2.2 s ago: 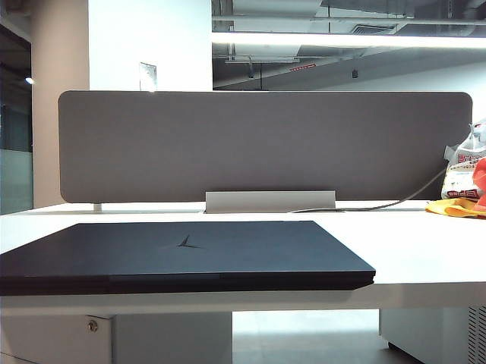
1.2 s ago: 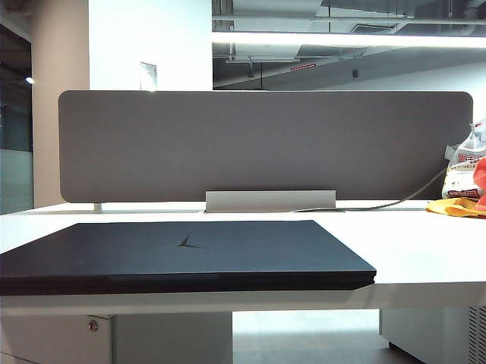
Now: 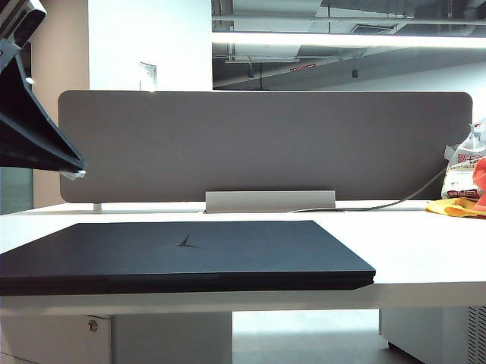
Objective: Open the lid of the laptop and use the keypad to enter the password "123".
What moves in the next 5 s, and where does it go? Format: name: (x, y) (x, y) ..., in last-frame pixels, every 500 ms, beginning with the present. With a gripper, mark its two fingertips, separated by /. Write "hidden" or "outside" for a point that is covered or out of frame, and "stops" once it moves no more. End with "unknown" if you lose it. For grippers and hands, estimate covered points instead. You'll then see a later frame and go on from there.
robot's left gripper: (78, 164)/(81, 161) (77, 163)/(80, 161) (78, 164)/(81, 161) (69, 181)/(72, 179) (76, 226)/(94, 208) (121, 264)/(149, 230) (158, 271)/(182, 236) (171, 290)/(193, 253) (161, 318)/(185, 282) (174, 302)/(193, 270) (183, 284)/(192, 268)

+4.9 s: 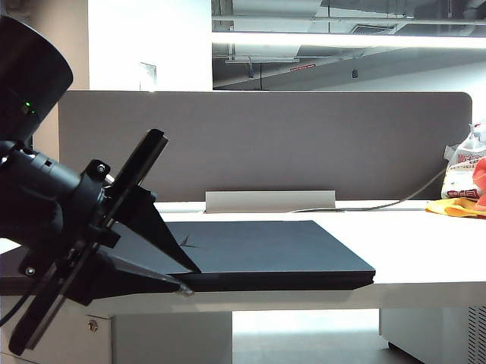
robot's left gripper: (182, 285)/(192, 269) (188, 275)/(192, 269) (187, 238)/(189, 235) (156, 244)/(159, 240) (143, 304)/(147, 301) (120, 233)/(123, 234) (78, 258)/(81, 264) (70, 273)/(69, 294) (143, 265)/(142, 293) (154, 261)/(153, 276) (161, 265)/(161, 268)

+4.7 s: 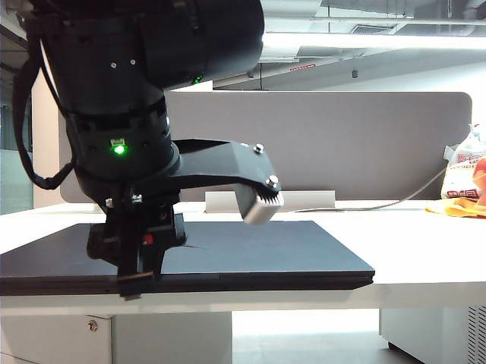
robot's left gripper: (155, 263)/(155, 278) (168, 268)/(172, 284) (186, 271)/(194, 296) (157, 276)/(162, 303) (157, 283)/(162, 310) outside (167, 284)/(167, 337) (170, 265)/(167, 335) (166, 229)/(178, 280) (167, 135)/(173, 141) (100, 53)/(108, 55)
robot's right gripper: outside outside outside outside outside outside outside outside outside outside (324, 65)/(324, 65)

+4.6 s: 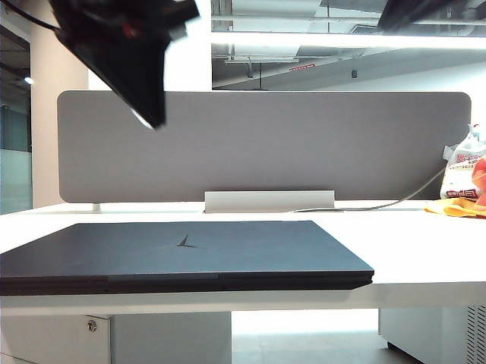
robot's left gripper: (155, 116)/(162, 121) (94, 38)/(102, 39) outside outside outside outside outside outside outside outside outside
robot's right gripper: (383, 32)/(383, 32) (297, 70)/(297, 70) (159, 129)/(159, 129) (181, 205)/(181, 205) (162, 222)/(173, 257) (161, 220)/(173, 261) (154, 248)/(165, 291) (153, 249)/(160, 284) (147, 257)/(150, 267) (152, 172)/(152, 172) (118, 206)/(118, 206)

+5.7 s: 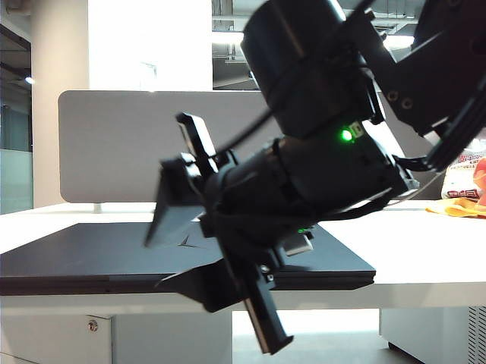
black laptop: (182, 259) (182, 258) (183, 244) (183, 222) (185, 198) (190, 176) stops
robot's right gripper: (152, 250)/(162, 285) (166, 250)/(174, 279) (155, 239)/(159, 250) (133, 164)/(133, 165) (173, 91)/(173, 91) (212, 65)/(212, 65) (231, 64)/(231, 64) (182, 31)/(182, 31) (268, 100)/(268, 101) (259, 101)/(259, 101) (264, 94)/(264, 94)

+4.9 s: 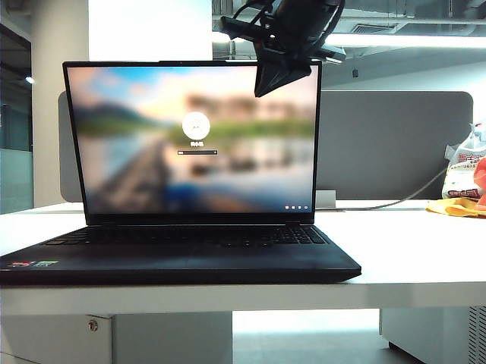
black laptop: (191, 176) (192, 179) (194, 184) stops
robot's right gripper: (260, 94)/(260, 94) (278, 96)/(278, 96) (261, 92)/(261, 92) (260, 108)/(260, 108) (262, 122)/(262, 122) (290, 195)/(290, 195) (273, 220)/(273, 220) (274, 228)/(275, 228) (281, 219)/(281, 219) (291, 233)/(291, 233) (289, 235)/(289, 235)

